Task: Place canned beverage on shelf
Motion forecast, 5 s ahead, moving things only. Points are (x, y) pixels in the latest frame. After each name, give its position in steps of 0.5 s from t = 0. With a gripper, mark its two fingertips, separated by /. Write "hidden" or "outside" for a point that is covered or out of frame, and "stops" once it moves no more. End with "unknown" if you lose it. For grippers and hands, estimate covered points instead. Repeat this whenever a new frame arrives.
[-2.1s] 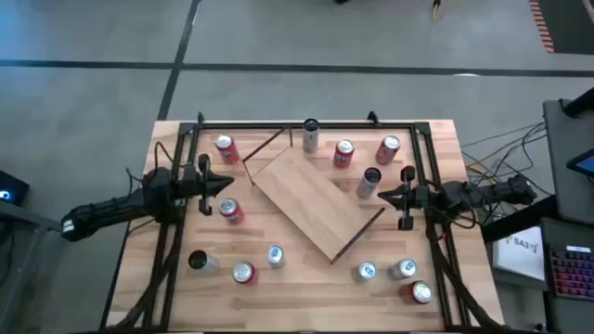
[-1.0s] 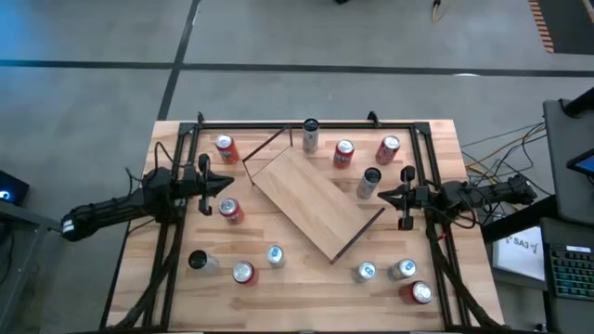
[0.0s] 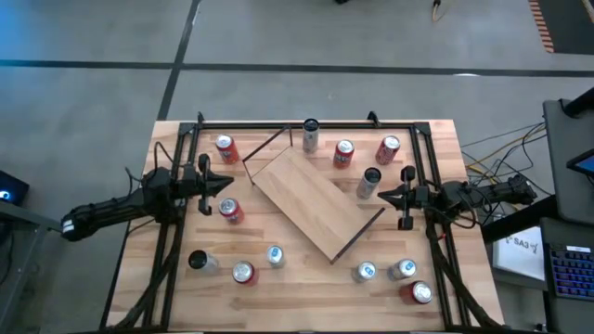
robot's left gripper: (234, 179)/(234, 179) (222, 170)/(222, 170) (218, 162)/(218, 162) (226, 169)/(226, 169) (242, 182)/(242, 182) (241, 202)/(241, 202) (234, 219)/(234, 219) (226, 225)/(226, 225) (224, 220)/(224, 229) (225, 197)/(226, 222) (225, 192)/(228, 216)
robot's right gripper: (374, 198)/(374, 198) (374, 196)/(374, 196) (384, 182)/(384, 182) (385, 180)/(385, 180) (375, 180)/(375, 180) (369, 181)/(369, 181) stops

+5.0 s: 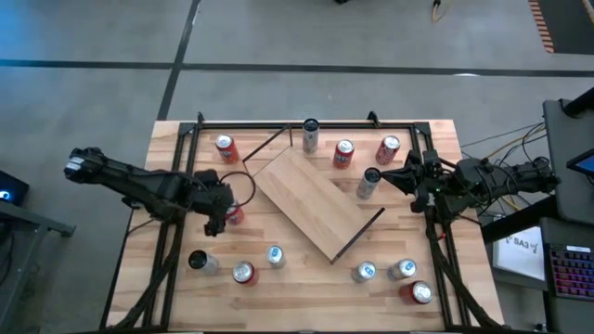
red soda can: (231, 211) (231, 211) (231, 211) (231, 211) (231, 211) hidden hidden (264, 206) (270, 201) hidden hidden
robot's left gripper: (225, 192)/(228, 216) (226, 192)/(229, 216) (228, 194)/(231, 217) (229, 196)/(232, 219) (230, 198)/(231, 217) (233, 198)/(233, 216) (247, 192)/(246, 211) (262, 191)/(256, 210) (276, 183)/(266, 199) (288, 182)/(276, 197) (294, 183)/(282, 197)

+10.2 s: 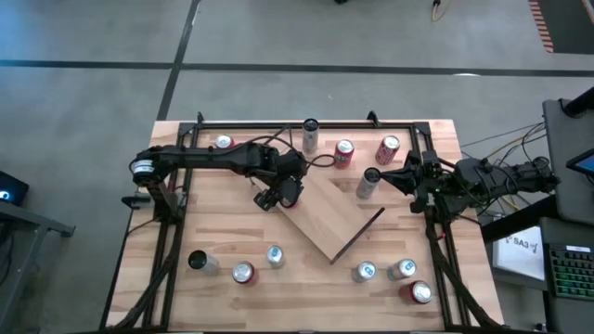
robot's left gripper: (296, 180)/(282, 196) (290, 171)/(278, 190) (287, 190)/(286, 192) (284, 201)/(284, 201) (278, 196)/(278, 196) (282, 201)/(282, 201) (282, 205)/(282, 205) (281, 202)/(281, 202) (283, 199)/(283, 199) (285, 196)/(285, 196) (287, 195)/(287, 195)
robot's right gripper: (370, 181)/(370, 181) (370, 181)/(370, 181) (370, 181)/(370, 181) (366, 174)/(366, 174) (346, 184)/(346, 184) stops

